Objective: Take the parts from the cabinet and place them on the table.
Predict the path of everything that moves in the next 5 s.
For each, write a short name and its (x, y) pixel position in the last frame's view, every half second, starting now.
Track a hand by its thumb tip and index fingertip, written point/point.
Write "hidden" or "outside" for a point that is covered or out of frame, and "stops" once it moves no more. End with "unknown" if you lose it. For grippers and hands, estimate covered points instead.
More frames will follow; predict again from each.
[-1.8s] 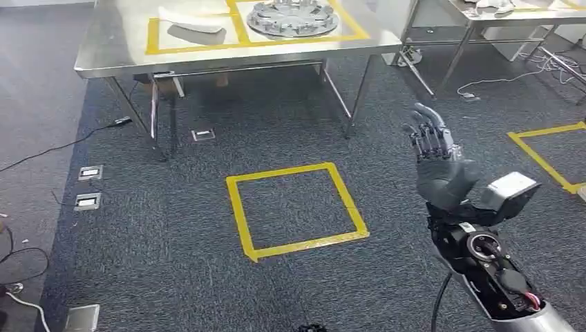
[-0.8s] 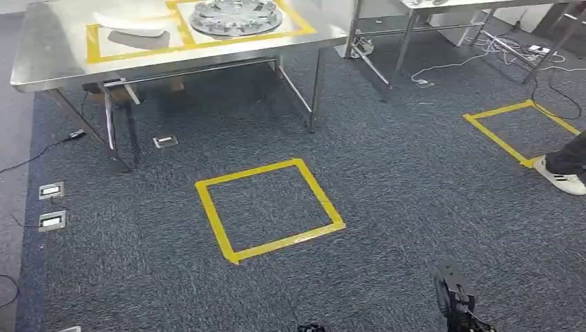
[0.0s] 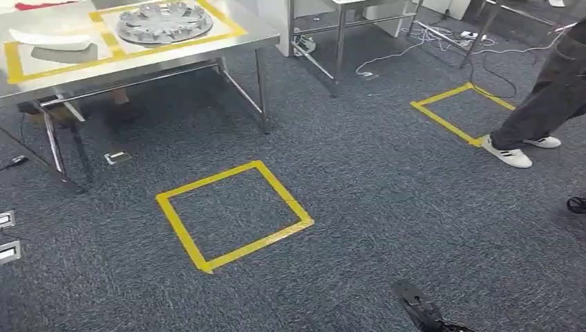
right robot hand: (418, 309)/(408, 306) (418, 312)/(409, 309) (411, 315)/(402, 312) (413, 316)/(404, 313) (416, 317)/(407, 315) (418, 305)/(407, 302) (426, 300)/(416, 296) (432, 301)/(422, 298) (437, 303)/(427, 299) (441, 301)/(431, 297) (447, 297)/(437, 292)
second robot's left hand: outside outside outside outside outside outside (518, 112)/(507, 122) (499, 103)/(489, 114) (484, 96)/(475, 108) (464, 91)/(455, 102) (419, 82)/(411, 93)

